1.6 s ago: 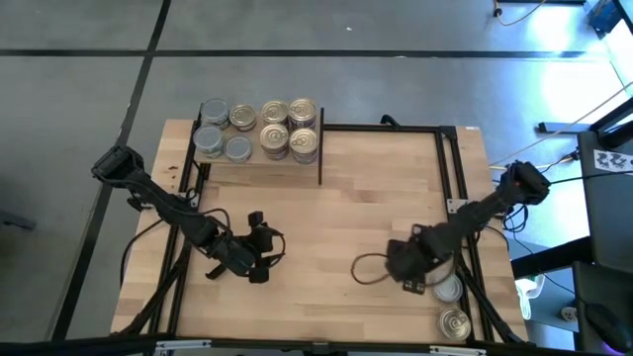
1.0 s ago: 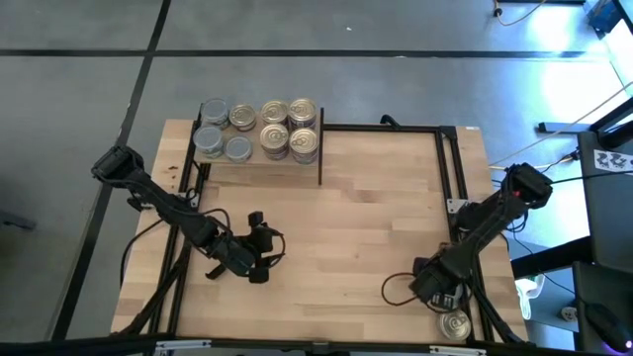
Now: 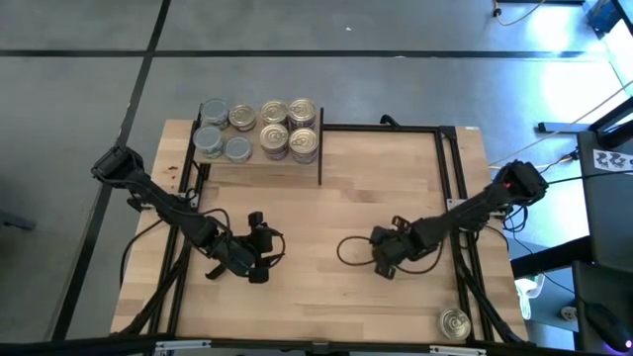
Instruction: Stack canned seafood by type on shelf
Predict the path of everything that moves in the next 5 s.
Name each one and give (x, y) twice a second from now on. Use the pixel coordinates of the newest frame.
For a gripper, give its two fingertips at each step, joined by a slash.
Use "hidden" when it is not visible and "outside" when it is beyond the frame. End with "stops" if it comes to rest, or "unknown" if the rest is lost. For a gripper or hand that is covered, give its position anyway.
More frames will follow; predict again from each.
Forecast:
silver-top short can: hidden hidden (325, 253) (310, 253) stops
robot's left gripper: (283, 235)/(285, 253) (284, 234)/(285, 251) (284, 232)/(286, 249) (288, 230)/(290, 247) (288, 229)/(290, 246) (288, 229)/(290, 246) (288, 228)/(291, 245) (301, 242)/(301, 256) (302, 249)/(302, 253) (301, 247)/(301, 247) (298, 244)/(297, 245)
robot's right gripper: (381, 253)/(384, 246) (352, 255)/(354, 247) (326, 253)/(328, 246) (303, 255)/(304, 247) (303, 254)/(304, 245) (321, 248)/(321, 239) (338, 244)/(338, 235) (336, 247)/(336, 238) (328, 268)/(325, 250) (316, 273)/(310, 255) (318, 260)/(312, 245)

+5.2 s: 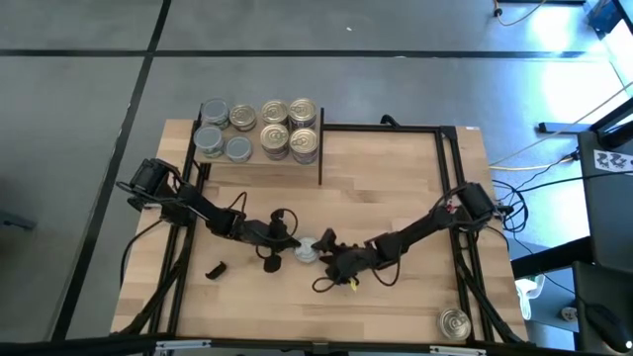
silver-top short can: (307, 250) (305, 247) (304, 244) (302, 241) (303, 241) (311, 237) (308, 237) (305, 239) (291, 222) (277, 204) (278, 214)
robot's left gripper: (297, 244)/(297, 245) (297, 243)/(297, 243) (294, 238)/(294, 239) (294, 237)/(294, 237) (295, 236)/(296, 239) (296, 232)/(294, 248) (299, 230)/(296, 247) (299, 235)/(297, 244) (286, 220)/(285, 229) (265, 191)/(266, 201) (277, 219)/(276, 228)
robot's right gripper: (320, 259)/(312, 247) (321, 259)/(312, 248) (318, 246)/(308, 236) (312, 243)/(305, 236) (310, 245)/(306, 239) (317, 246)/(315, 238) (312, 245)/(311, 236) (306, 244)/(306, 235) (317, 260)/(315, 233) (322, 262)/(321, 238) (322, 261)/(322, 237)

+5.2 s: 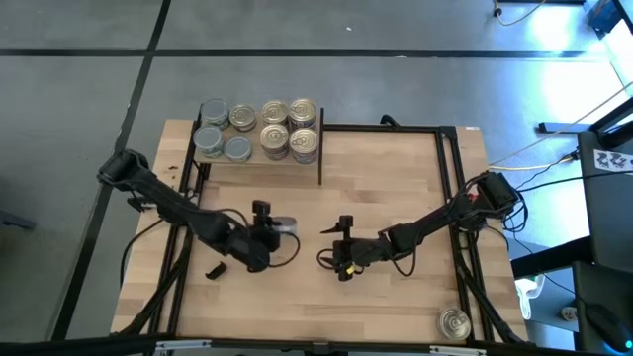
silver-top short can: (283, 225) (254, 180) (238, 150) stops
robot's left gripper: (281, 224)/(281, 232) (252, 182)/(255, 191) (234, 148)/(238, 156) (235, 141)/(239, 149) (237, 145)/(242, 159) (237, 144)/(242, 159) (237, 143)/(241, 159) (252, 164)/(257, 180) (266, 221)/(266, 238) (282, 225)/(282, 242) (280, 224)/(280, 241)
robot's right gripper: (320, 258)/(320, 234) (320, 257)/(321, 233) (319, 254)/(320, 230) (320, 253)/(321, 229) (320, 253)/(321, 230) (320, 253)/(321, 230) (320, 253)/(321, 230) (320, 253)/(321, 229) (341, 273)/(337, 249) (435, 312)/(441, 293) (461, 322)/(463, 317)

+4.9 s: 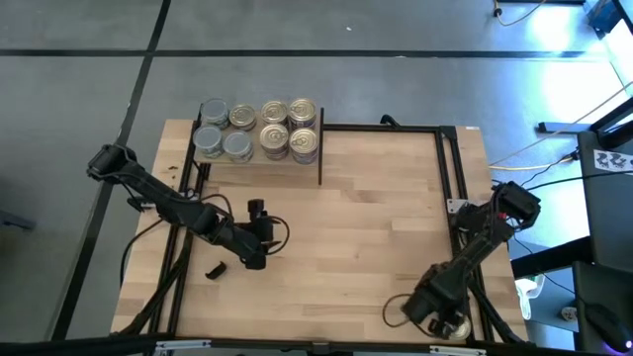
gold pull-tab can: (454, 323) (424, 314) (363, 283) (333, 245) (322, 236) (322, 236) (321, 235) stops
robot's left gripper: (280, 224)/(280, 241) (280, 223)/(281, 240) (280, 223)/(281, 240) (281, 223)/(282, 240) (287, 225)/(288, 242) (311, 232)/(311, 247) (318, 233)/(318, 239) (313, 230)/(313, 232) stops
robot's right gripper: (463, 322)/(465, 316) (430, 307)/(432, 302) (361, 276)/(363, 272) (334, 240)/(336, 236) (325, 234)/(326, 229) (335, 249)/(335, 244) (334, 250)/(334, 244) (331, 259)/(330, 245) (328, 254)/(323, 232) (333, 239)/(324, 224) (326, 234)/(315, 222)

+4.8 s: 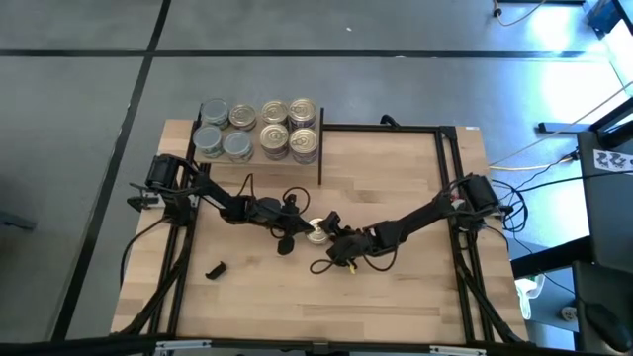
gold pull-tab can: (318, 231) (319, 232) (321, 232) (315, 231) (306, 229) (297, 228) (270, 203) (245, 160) hidden hidden hidden
robot's left gripper: (311, 229)/(311, 230) (311, 228)/(311, 228) (313, 223)/(311, 236) (310, 226)/(305, 245) (309, 229)/(306, 244) (302, 226)/(300, 238) (269, 199)/(271, 212) (243, 157)/(249, 170) (240, 112)/(247, 123) (240, 105)/(246, 116) (241, 103)/(247, 114)
robot's right gripper: (329, 236)/(319, 223) (324, 233)/(318, 224) (324, 241)/(322, 231) (317, 243)/(317, 231) (311, 241)/(312, 228) (317, 251)/(318, 225) (328, 258)/(328, 235) stops

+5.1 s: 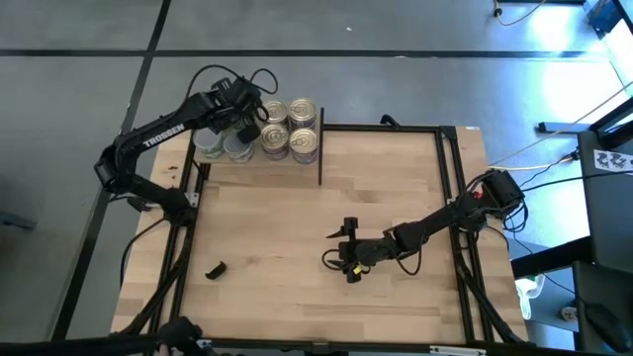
robot's left gripper: (240, 102)/(246, 113) (239, 101)/(245, 114) (235, 107)/(242, 121) (232, 104)/(239, 119) (238, 110)/(244, 125) (231, 106)/(238, 120) (227, 105)/(234, 119) (238, 95)/(248, 108) (229, 96)/(239, 109) (229, 101)/(238, 114) (225, 108)/(234, 121)

